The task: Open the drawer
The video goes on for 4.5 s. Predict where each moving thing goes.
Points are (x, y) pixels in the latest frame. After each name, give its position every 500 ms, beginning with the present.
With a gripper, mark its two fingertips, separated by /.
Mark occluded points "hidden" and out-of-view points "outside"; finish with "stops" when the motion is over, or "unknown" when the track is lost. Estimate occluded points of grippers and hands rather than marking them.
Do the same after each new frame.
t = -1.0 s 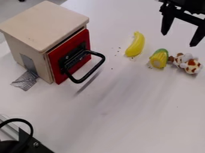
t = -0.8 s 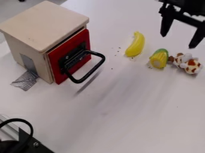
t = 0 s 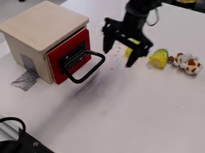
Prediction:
wooden drawer with red front: (53, 49) (53, 49) (56, 50) (65, 53) (74, 57) (78, 58) (79, 58) (81, 59) (83, 61) (84, 61)
black robot gripper: (106, 53)/(128, 67) (87, 67)/(103, 76) (89, 74)/(98, 79) (103, 77)/(109, 81) (114, 79)/(120, 82) (119, 79)/(125, 82) (120, 80)/(126, 83) (122, 82)/(128, 86) (125, 79)/(134, 85) (128, 67)/(146, 81)

